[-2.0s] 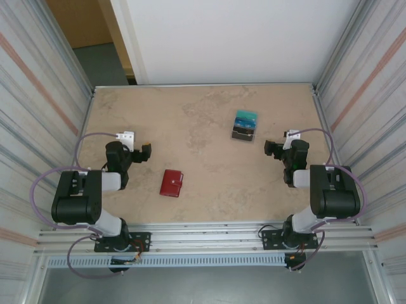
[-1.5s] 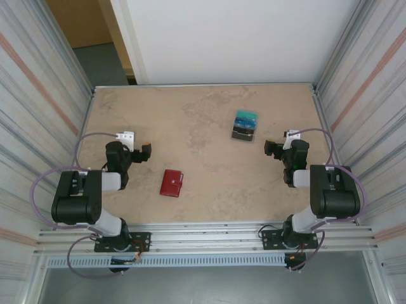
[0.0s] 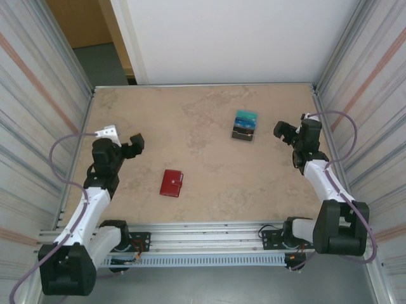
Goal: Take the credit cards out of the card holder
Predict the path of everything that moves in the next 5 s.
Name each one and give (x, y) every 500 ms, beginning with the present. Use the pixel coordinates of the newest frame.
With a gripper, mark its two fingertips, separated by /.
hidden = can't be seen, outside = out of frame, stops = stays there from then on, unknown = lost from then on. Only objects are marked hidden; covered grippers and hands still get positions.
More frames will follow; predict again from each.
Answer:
red card holder: (171, 183) (171, 183) (171, 183) (171, 183) (171, 183) (180, 183) (183, 182) (186, 177) (189, 172) stops
robot's left gripper: (115, 139)/(136, 134) (139, 147)/(161, 145) (145, 166)/(164, 164) (154, 184)/(168, 183) (159, 187)/(172, 186) (171, 186)/(178, 186) (176, 185)/(179, 185) (181, 180)/(183, 180) (184, 175)/(185, 175) (184, 174)/(186, 174) (182, 174)/(189, 172)
robot's right gripper: (281, 123)/(301, 132) (273, 130)/(291, 138) (266, 131)/(284, 139) (260, 132)/(280, 140) (262, 136)/(282, 144) (249, 145)/(268, 153) (216, 157)/(234, 163) (192, 163)/(207, 168) (184, 160)/(196, 164) (187, 158)/(192, 160) (186, 156)/(187, 157)

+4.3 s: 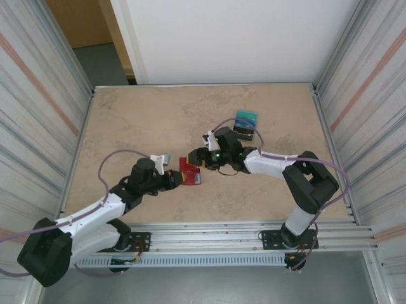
red card holder: (190, 171) (188, 169) (189, 166) (192, 155) (188, 150) (187, 152) (188, 154) (187, 150) stops
robot's left gripper: (184, 175)/(185, 175) (183, 175)/(187, 174) (171, 163)/(183, 161) (175, 159)/(182, 159) (182, 154)/(184, 154) (181, 156)/(182, 156) (182, 158)/(186, 159) (179, 153)/(184, 159) (187, 151)/(189, 157) (187, 154)/(188, 156) (189, 156)/(190, 157)
robot's right gripper: (185, 160)/(193, 163) (186, 157)/(188, 157) (191, 153)/(192, 154) (193, 142)/(194, 143) (190, 138)/(190, 139) (185, 138)/(187, 140) (186, 144)/(187, 145) (189, 137)/(190, 138) (184, 137)/(185, 138) (183, 140)/(188, 143) (185, 145)/(188, 145)

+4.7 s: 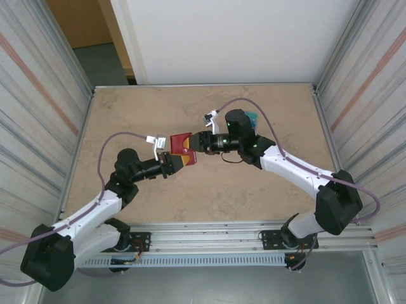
robot's left gripper: (188, 154)/(189, 155) (188, 156)/(190, 158) (179, 154)/(181, 156) stops
robot's right gripper: (183, 143)/(188, 145) (186, 145)/(189, 145) (189, 143)/(191, 143) (189, 143)/(190, 143) (188, 143)/(189, 143) (192, 144)/(203, 144) (185, 147)/(193, 145) (180, 148)/(188, 146) (179, 148)/(187, 146) (185, 147)/(186, 147) (186, 146)/(186, 146)

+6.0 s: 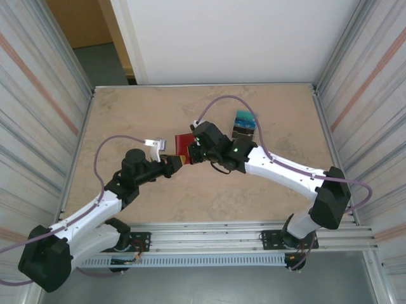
robot's left gripper: (182, 155)/(184, 155) (182, 155)/(184, 155) (183, 155)/(185, 156) (186, 155)/(187, 156) (185, 152)/(186, 153) (185, 151)/(186, 152) (184, 149)/(185, 150) (181, 148)/(187, 152) (186, 150)/(196, 154) (188, 150)/(199, 152) (191, 152)/(201, 152)
robot's right gripper: (189, 147)/(189, 147) (196, 148)/(196, 148) (197, 148)/(204, 147) (204, 144)/(210, 144) (200, 143)/(203, 142) (199, 142)/(200, 142) (197, 141)/(198, 141) (198, 146)/(199, 145) (198, 148)/(199, 147) (201, 147)/(201, 147) (202, 146)/(203, 146)

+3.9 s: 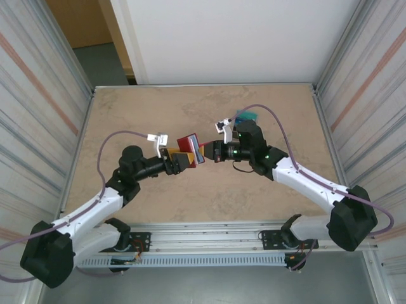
red card holder: (191, 151) (192, 151) (193, 151) (194, 151) (195, 151) (195, 151) (195, 152) (195, 152) (197, 152) (202, 147) (205, 145)
robot's left gripper: (184, 150)/(194, 153) (188, 150)/(198, 152) (191, 152)/(201, 152) (194, 152)/(198, 152) (194, 150)/(196, 149) (194, 150)/(196, 149) (195, 150)/(196, 150) (195, 151)/(197, 151) (195, 152)/(199, 151) (196, 149)/(199, 148) (197, 146)/(199, 146)
robot's right gripper: (199, 148)/(200, 148) (200, 147)/(201, 147) (201, 146)/(202, 146) (203, 145)/(203, 145) (196, 150)/(206, 146) (195, 161)/(207, 151) (194, 163)/(207, 152) (195, 162)/(206, 153) (200, 157)/(203, 155) (208, 152)/(209, 152) (208, 150)/(209, 150)

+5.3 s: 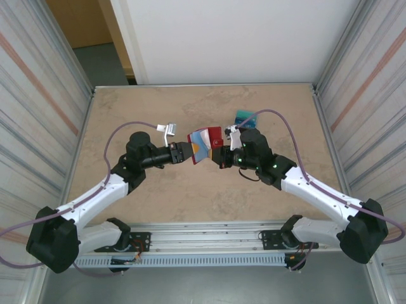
robot's right gripper: (209, 151)/(210, 150) (210, 150)/(211, 150) (209, 150)/(212, 150) (200, 156)/(211, 150) (197, 155)/(210, 149) (202, 152)/(210, 149) (206, 147)/(217, 144) (198, 152)/(210, 147) stops

